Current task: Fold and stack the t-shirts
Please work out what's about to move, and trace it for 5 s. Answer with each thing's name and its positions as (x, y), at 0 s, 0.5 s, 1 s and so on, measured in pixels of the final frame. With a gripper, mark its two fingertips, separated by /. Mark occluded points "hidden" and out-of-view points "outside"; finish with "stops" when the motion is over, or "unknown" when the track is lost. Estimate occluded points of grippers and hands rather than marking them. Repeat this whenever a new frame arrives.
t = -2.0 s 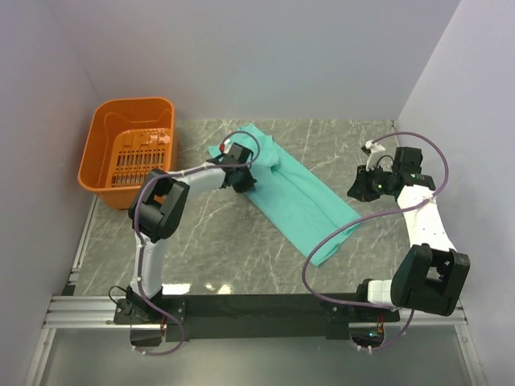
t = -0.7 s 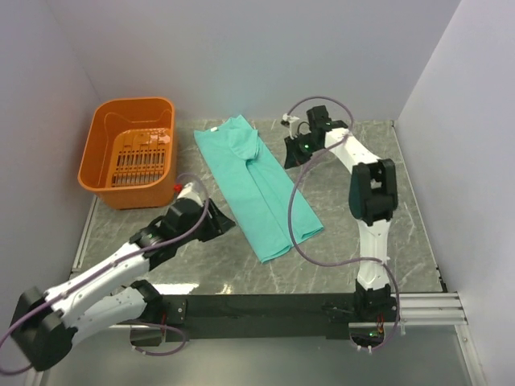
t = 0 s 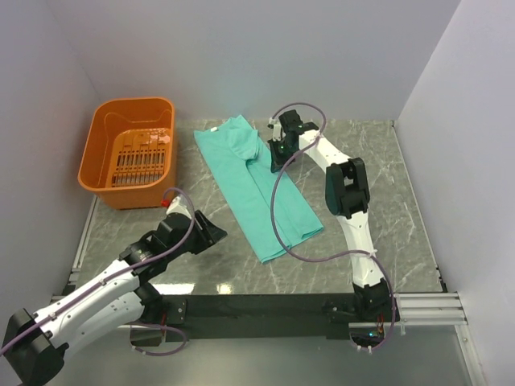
teal t-shirt: (256, 188) (266, 191) (280, 203) (284, 207) stops
robot's left gripper: (215, 238)/(225, 232) (216, 238)/(226, 232) (228, 233)/(240, 229) (253, 231)/(270, 245) (265, 264)/(273, 287) (266, 263)/(273, 282) (272, 274)/(272, 274) stops
robot's right gripper: (272, 171)/(272, 171) (285, 176)/(285, 176) (306, 195)/(306, 195) (311, 178)/(315, 174) (333, 253)/(330, 239) (332, 258)/(328, 245) (333, 259)/(329, 247) (336, 267)/(332, 255) (334, 279)/(327, 266) (332, 279)/(327, 266) (330, 273)/(328, 268)

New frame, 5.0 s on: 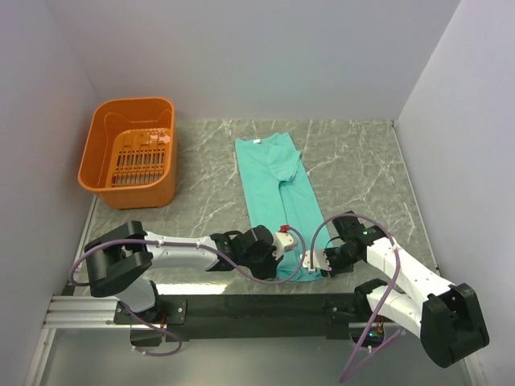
teal t-shirt: (283, 209) (282, 207) (278, 193) (278, 187) (278, 185) stops
robot's left gripper: (275, 275)/(275, 275) (274, 272)/(274, 272) (274, 230)/(274, 230) (260, 194)/(260, 194) (258, 191)/(258, 191) (256, 188)/(256, 188) (255, 186)/(255, 186) (242, 168)/(254, 171) (241, 189)/(251, 199) (252, 196)/(260, 205) (236, 179)/(247, 186)
robot's right gripper: (329, 272)/(328, 268) (324, 263)/(324, 263) (314, 222)/(314, 222) (300, 181)/(300, 181) (299, 180)/(299, 180) (300, 176)/(300, 176) (300, 174)/(300, 174) (297, 160)/(303, 156) (311, 211)/(311, 199) stops

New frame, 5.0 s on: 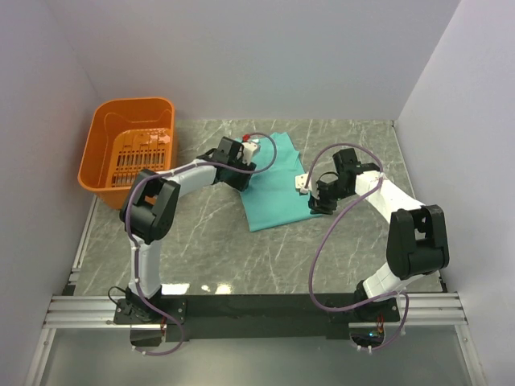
teal t-shirt: (276, 183) (276, 183) (276, 183) (275, 182) (274, 182) (274, 182) (273, 183) (272, 185) (272, 187) (276, 195) (283, 210)
robot's left gripper: (237, 180)/(248, 187) (237, 169)/(249, 180) (244, 216)/(250, 230) (256, 219)/(261, 233) (255, 218)/(259, 231) (261, 223)/(261, 223) (262, 228)/(262, 228) (261, 230)/(261, 230) (261, 230)/(261, 230) (259, 237)/(259, 237) (264, 257)/(264, 257)
robot's right gripper: (310, 213)/(309, 202) (310, 221)/(308, 210) (313, 221)/(311, 208) (321, 222)/(318, 209) (323, 224)/(320, 211) (319, 223)/(316, 210) (315, 222)/(311, 209) (315, 224)/(311, 212) (312, 215)/(312, 215) (314, 226)/(314, 226) (320, 249)/(320, 249)

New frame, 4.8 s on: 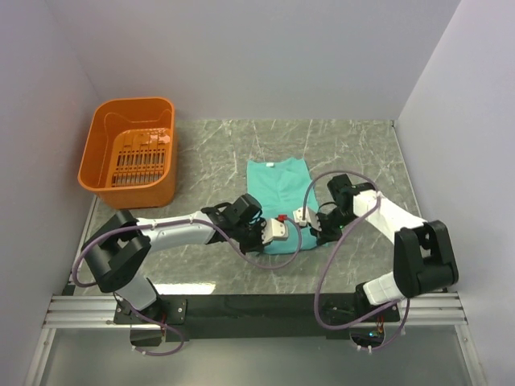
teal t-shirt: (282, 207) (284, 218) (281, 205) (277, 193) (273, 180) (268, 166) (265, 156) (271, 164) (283, 200) (287, 214) (283, 198)
robot's left gripper: (263, 251)/(263, 251) (265, 256)/(265, 256) (262, 220)/(262, 220) (256, 196)/(256, 196) (250, 175)/(250, 175) (241, 159)/(241, 159) (240, 143)/(240, 143) (247, 163)/(247, 163) (270, 246)/(270, 246) (265, 246)/(265, 246) (251, 177)/(251, 177)
robot's right gripper: (318, 243)/(318, 243) (323, 253)/(323, 253) (316, 209)/(316, 209) (303, 184)/(303, 184) (295, 168)/(295, 168) (284, 150)/(284, 150) (286, 135)/(286, 135) (295, 165)/(295, 165) (320, 235)/(320, 235) (326, 234)/(326, 234) (302, 166)/(302, 166)

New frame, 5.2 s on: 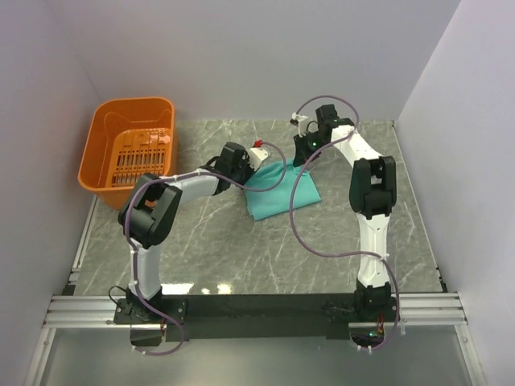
teal t-shirt: (281, 189) (281, 187) (280, 184) (280, 184) (280, 184) (280, 184) (280, 184) (280, 184) (280, 184) (280, 185) (303, 180)
robot's left gripper: (248, 177)/(248, 177) (247, 166)/(255, 174) (230, 136)/(252, 147) (258, 176)/(267, 179) (259, 178)/(268, 180) (255, 169)/(267, 171) (248, 162)/(260, 162) (244, 166)/(256, 165) (221, 131)/(244, 135) (192, 161)/(217, 166) (178, 197)/(201, 203)
robot's right gripper: (295, 165)/(295, 165) (296, 167)/(300, 165) (310, 148)/(315, 145) (288, 166)/(288, 166) (301, 151)/(301, 151) (307, 162)/(308, 161) (298, 189)/(298, 189) (308, 192)/(308, 192) (313, 176)/(324, 174) (303, 186)/(314, 185) (313, 188)/(313, 188)

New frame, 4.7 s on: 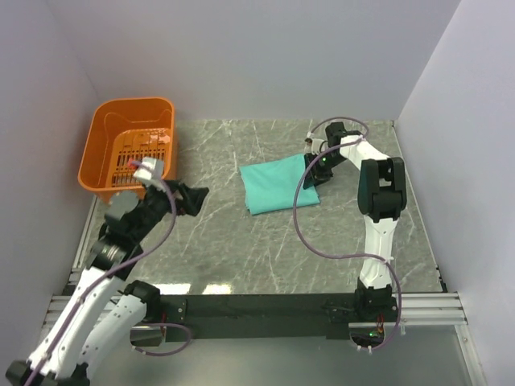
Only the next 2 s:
teal t-shirt: (279, 185) (324, 176) (367, 167) stops
robot's left gripper: (182, 181)/(207, 187) (178, 201)/(201, 207) (183, 205)/(205, 211) (181, 203)/(203, 208) (179, 200)/(204, 200)
robot's right gripper: (304, 188)/(309, 188) (337, 185)/(337, 185) (390, 169)/(392, 169) (392, 163)/(403, 162) (373, 186)/(401, 180)

